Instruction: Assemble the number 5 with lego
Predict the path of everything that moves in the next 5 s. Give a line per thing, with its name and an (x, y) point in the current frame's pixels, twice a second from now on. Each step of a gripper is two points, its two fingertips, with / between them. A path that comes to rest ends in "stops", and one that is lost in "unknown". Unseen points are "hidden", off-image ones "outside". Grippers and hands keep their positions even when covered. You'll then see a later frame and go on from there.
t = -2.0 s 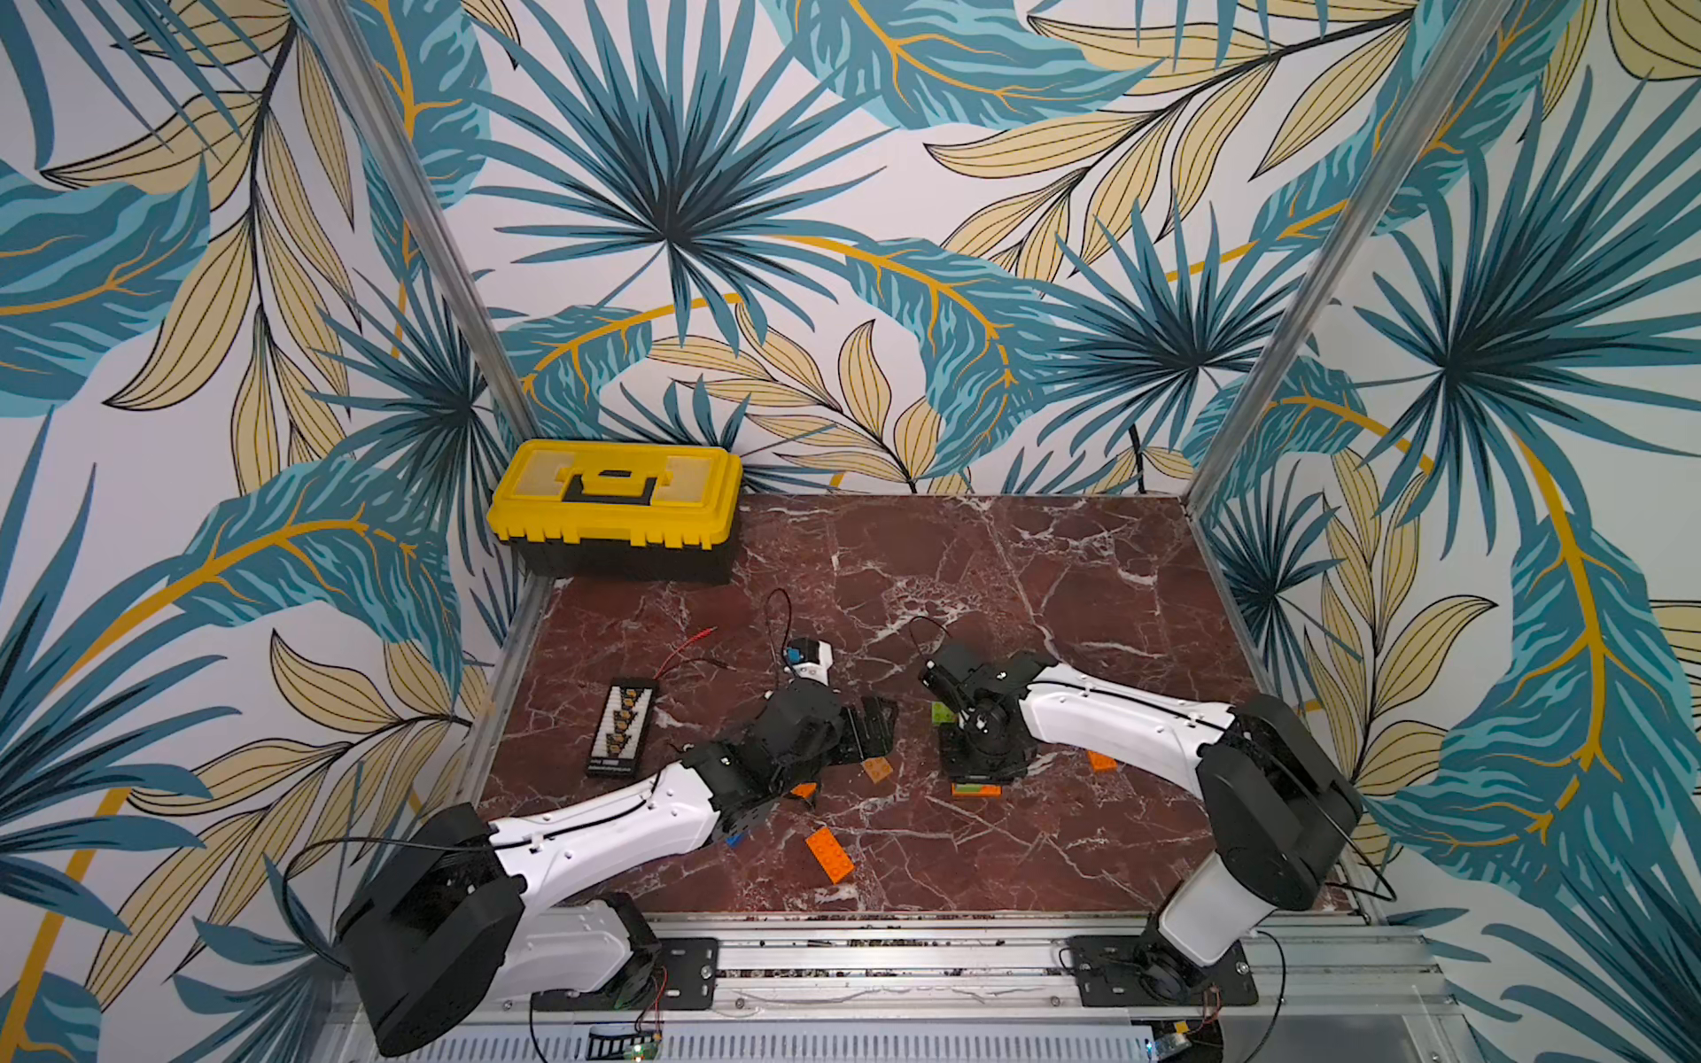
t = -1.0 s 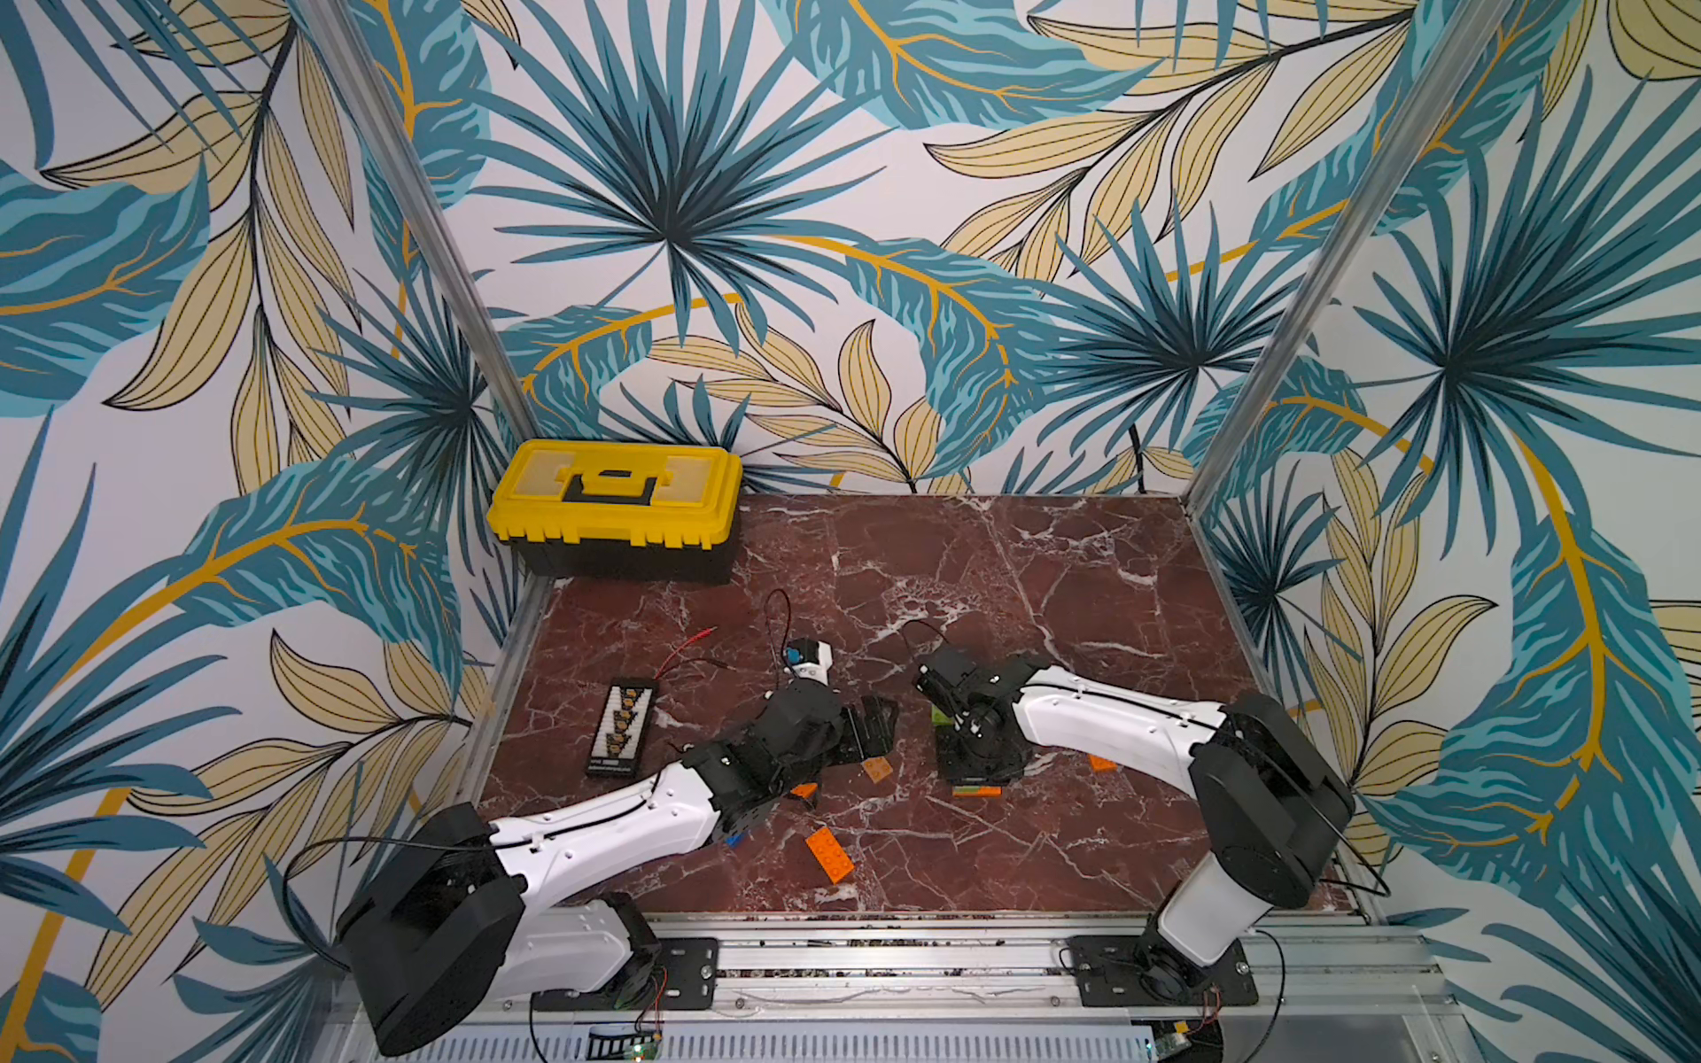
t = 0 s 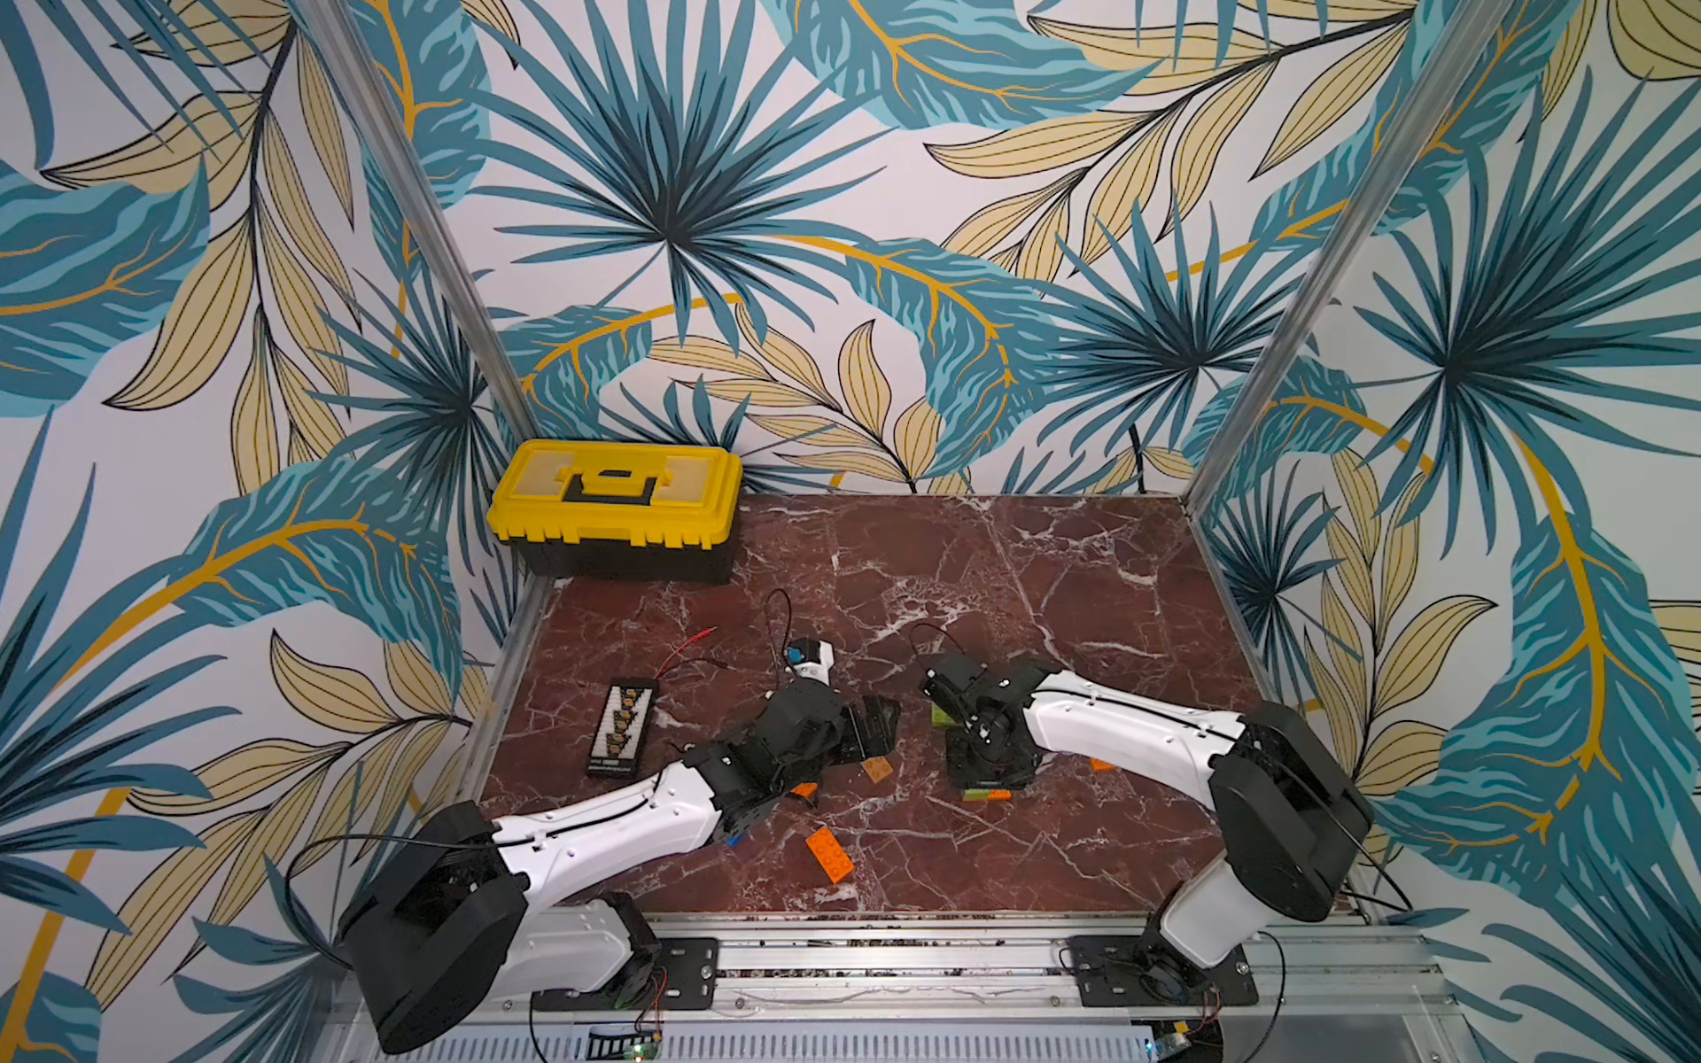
left gripper: (898, 704)/(890, 749) (898, 704)/(890, 749) (902, 708)/(892, 753) (904, 710)/(893, 755) (896, 706)/(889, 751) (868, 694)/(866, 738) (827, 676)/(831, 719) (827, 681)/(828, 723) (831, 687)/(829, 730) (799, 684)/(810, 726) (781, 688)/(794, 728)
right gripper: (957, 784)/(1021, 784) (957, 786)/(1021, 786) (955, 785)/(1019, 785) (949, 779)/(1013, 779) (937, 767)/(1003, 767) (905, 769)/(967, 770) (860, 779)/(914, 782) (846, 786)/(902, 788) (839, 774)/(895, 779) (827, 755)/(880, 760) (829, 754)/(880, 760)

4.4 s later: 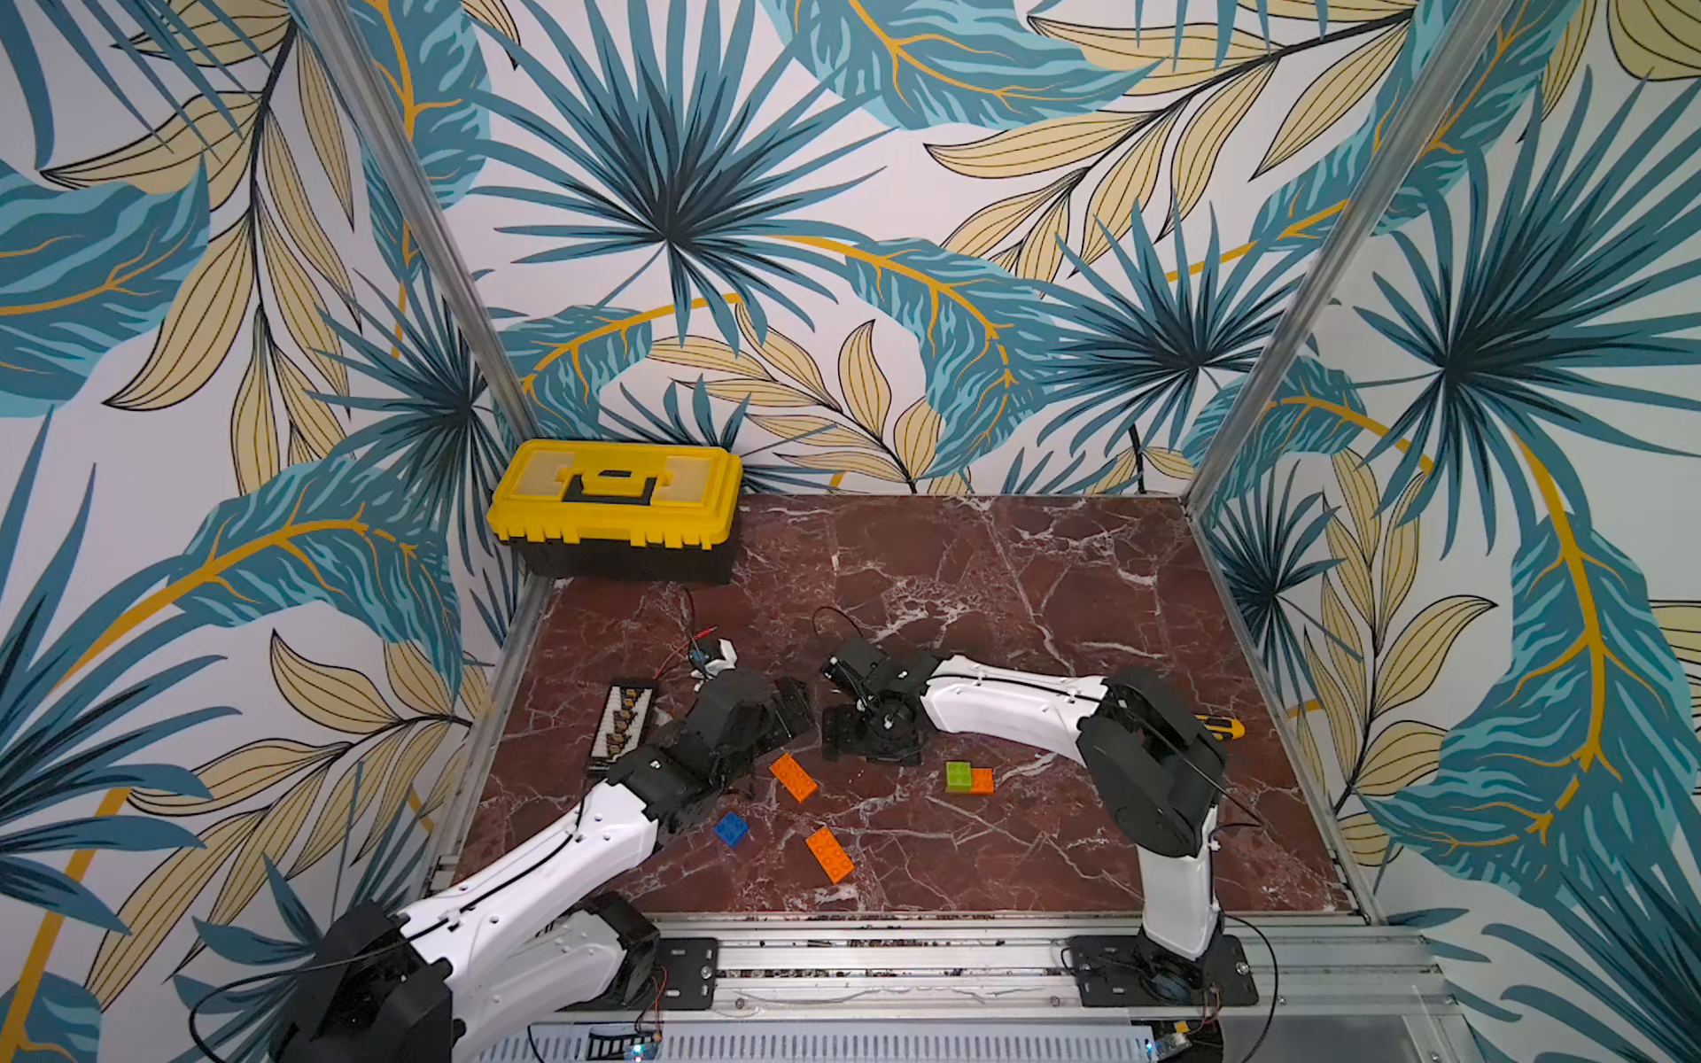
left gripper: (803, 683)/(813, 725) (785, 687)/(797, 727) (767, 691)/(781, 729) (755, 694)/(771, 732) (772, 699)/(786, 738) (781, 702)/(795, 741) (785, 701)/(798, 741) (795, 698)/(805, 739) (805, 695)/(812, 737) (843, 689)/(845, 731) (898, 690)/(897, 733)
right gripper: (827, 755)/(880, 760) (828, 754)/(880, 760) (830, 753)/(880, 760) (834, 752)/(882, 760) (843, 754)/(892, 762) (846, 755)/(896, 762) (848, 753)/(899, 758) (861, 747)/(913, 753) (874, 742)/(927, 747) (917, 738)/(967, 744) (965, 745)/(1012, 753)

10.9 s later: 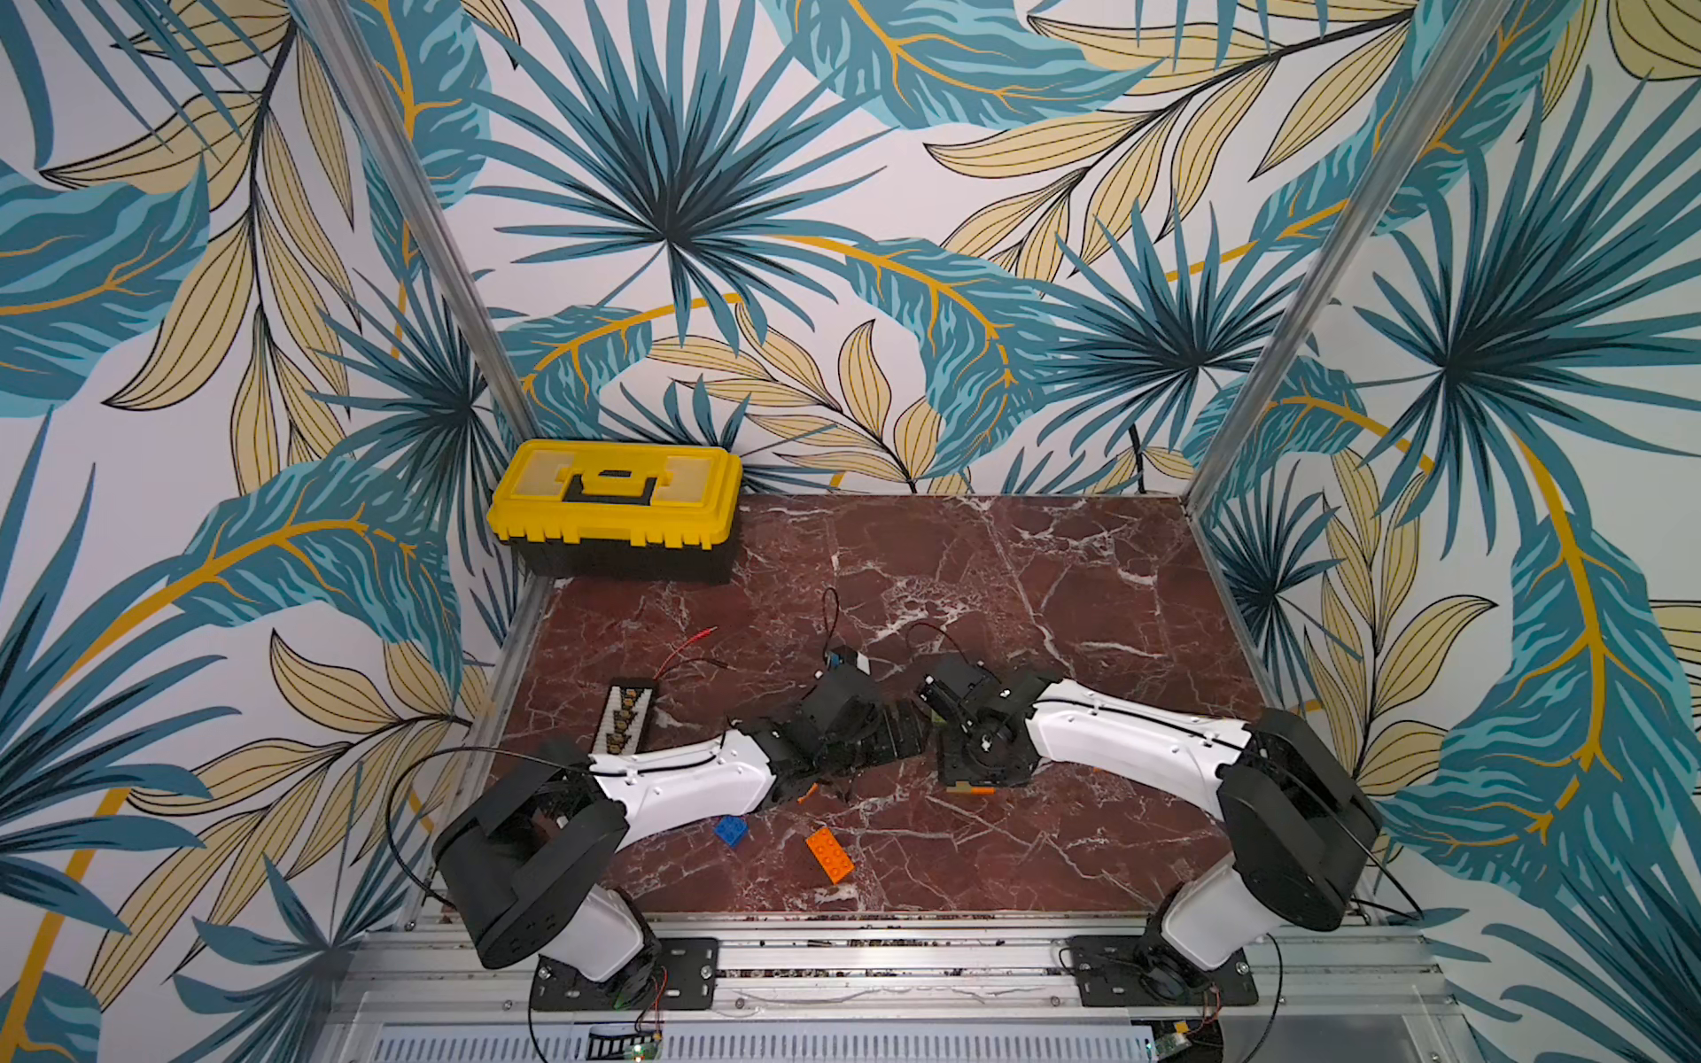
left gripper: (933, 707)/(928, 749) (933, 707)/(928, 749) (933, 707)/(928, 749) (931, 707)/(926, 749) (930, 707)/(925, 749) (930, 707)/(925, 749) (930, 710)/(925, 752) (930, 710)/(925, 752) (924, 710)/(919, 750) (916, 714)/(911, 754) (895, 712)/(893, 753)

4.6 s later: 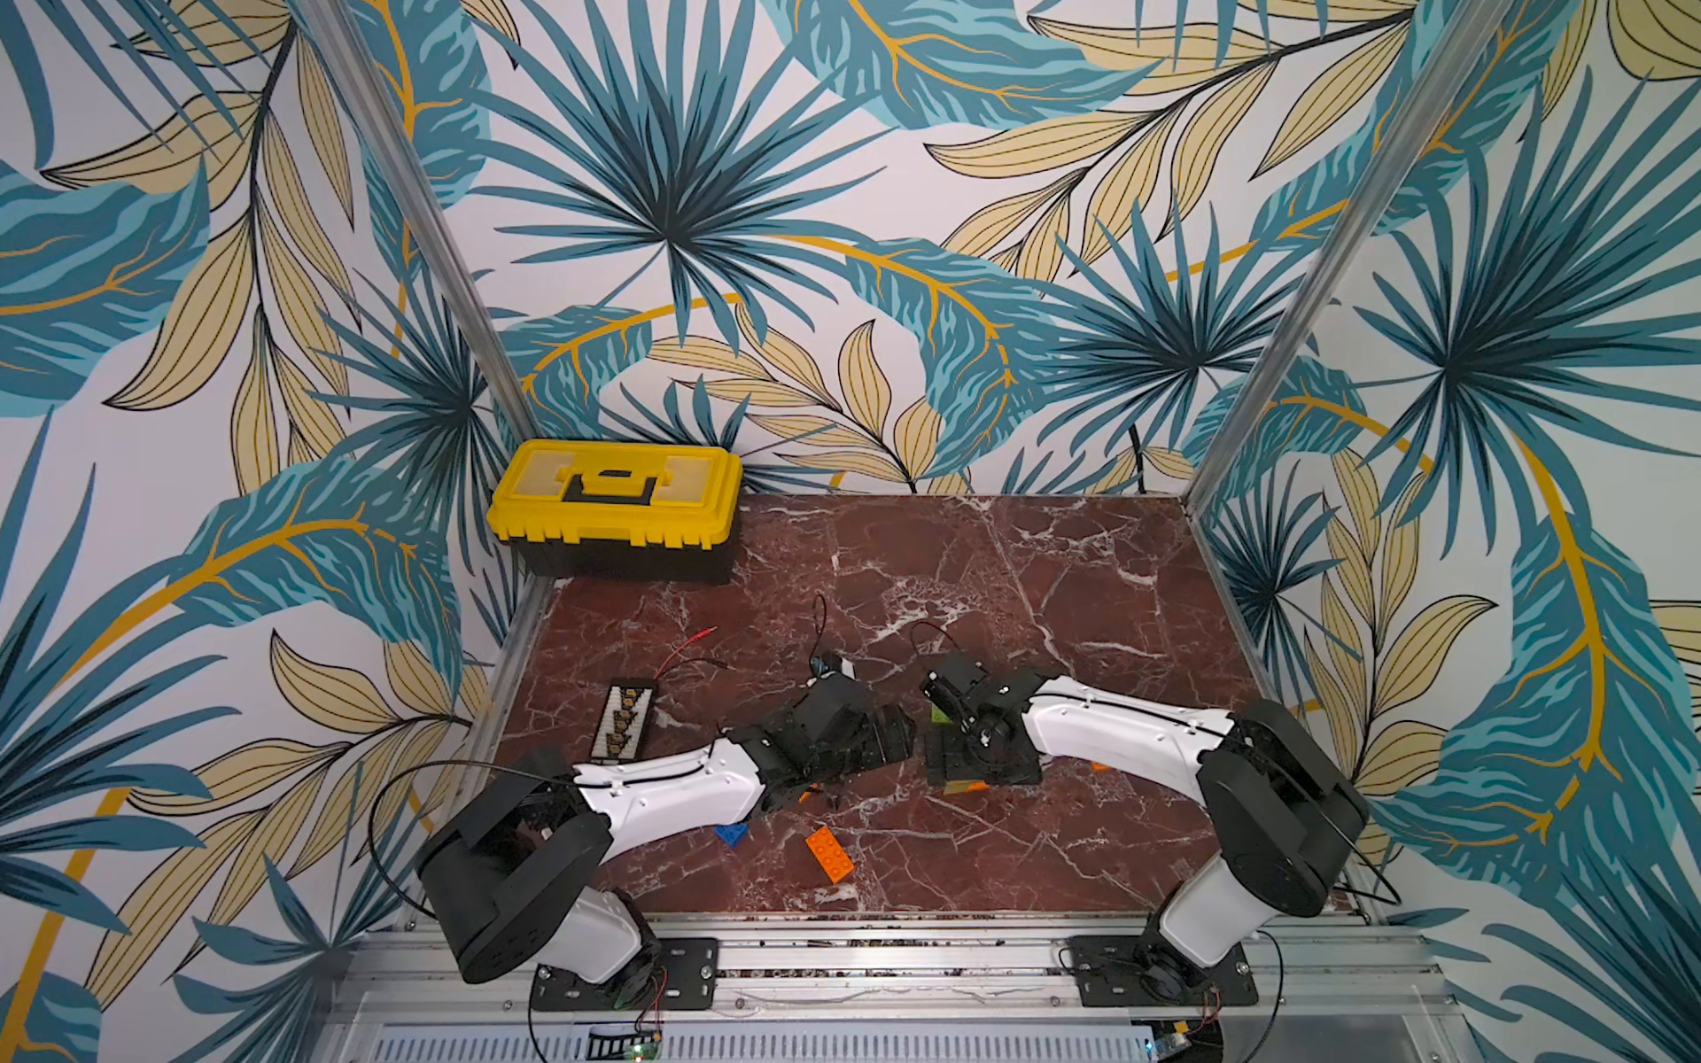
left gripper: (914, 715)/(909, 755) (890, 711)/(889, 752) (866, 707)/(869, 749) (864, 712)/(864, 755) (872, 716)/(869, 758) (878, 719)/(873, 761) (880, 720)/(874, 763) (882, 720)/(874, 763) (885, 715)/(880, 757) (896, 699)/(888, 744) (902, 689)/(893, 735)
right gripper: (933, 779)/(997, 779) (930, 779)/(994, 780) (928, 779)/(991, 781) (930, 781)/(991, 781) (934, 783)/(991, 783) (936, 785)/(991, 784) (937, 787)/(991, 784) (938, 787)/(991, 784) (949, 789)/(1002, 787) (957, 752)/(1010, 755) (952, 729)/(1005, 732)

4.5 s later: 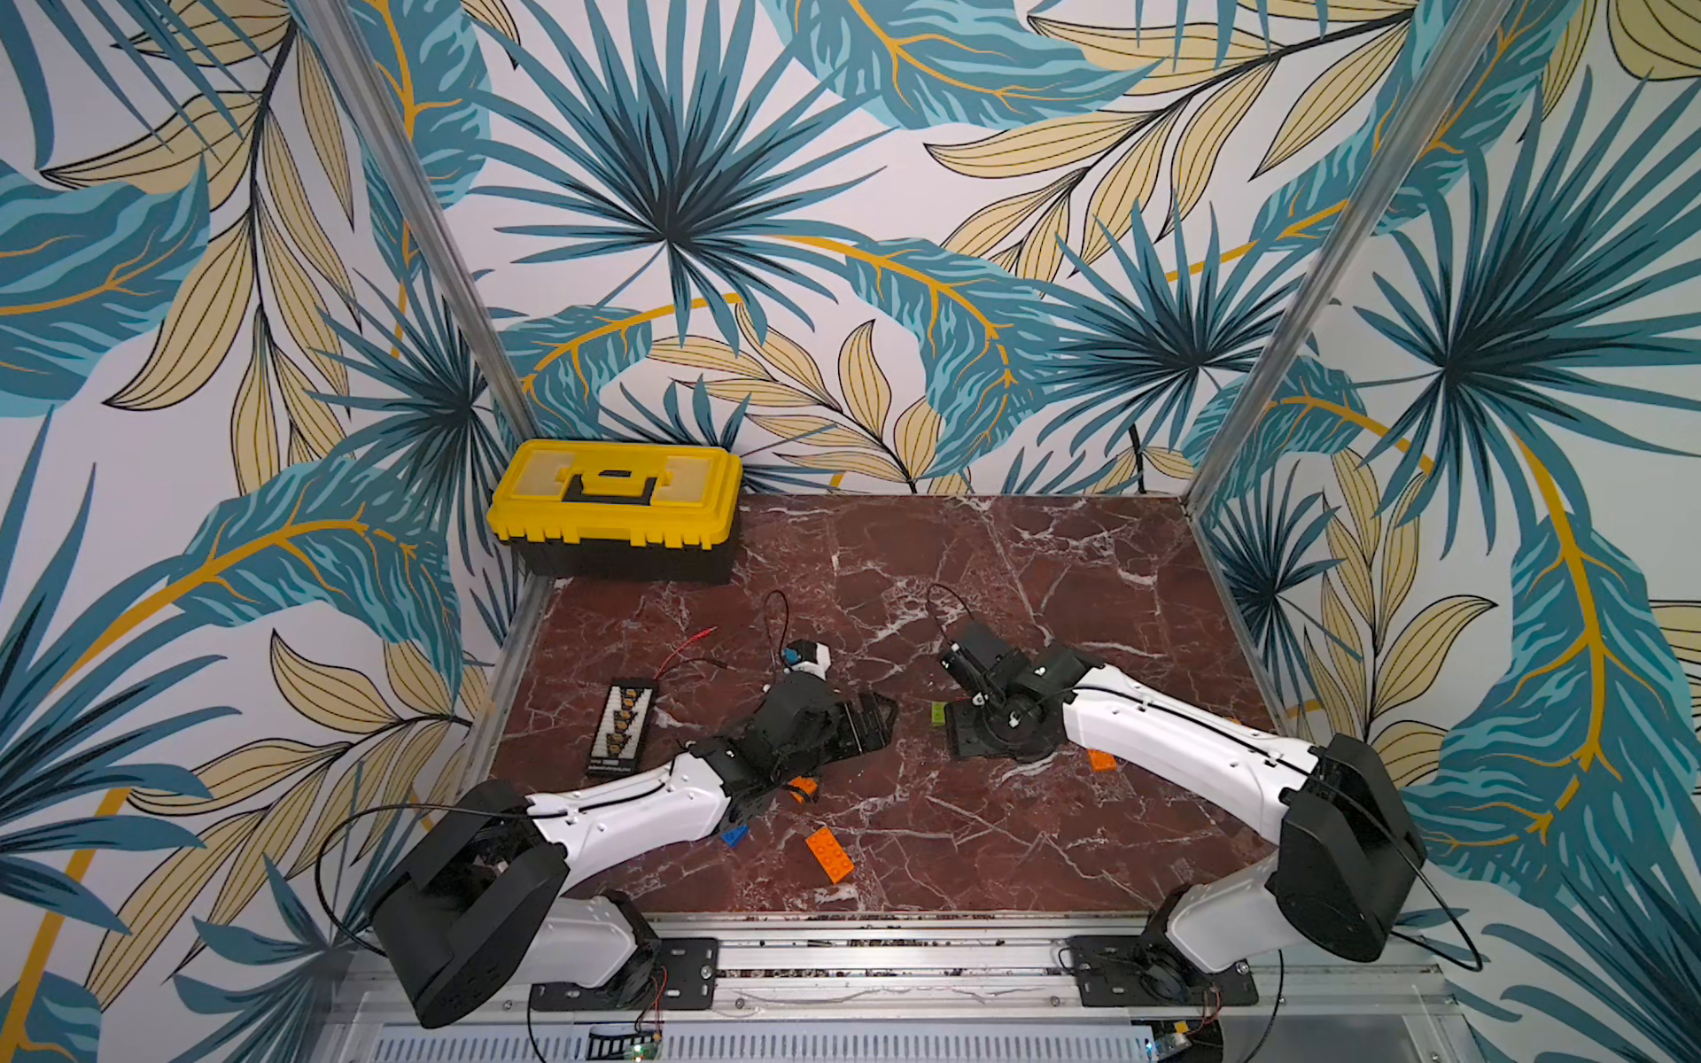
left gripper: (896, 699)/(888, 744) (902, 689)/(893, 735) (909, 680)/(899, 725) (914, 672)/(904, 717) stops
right gripper: (957, 752)/(1010, 755) (952, 729)/(1005, 732) (947, 707)/(1000, 709) (943, 689)/(996, 691) (939, 690)/(993, 693) stops

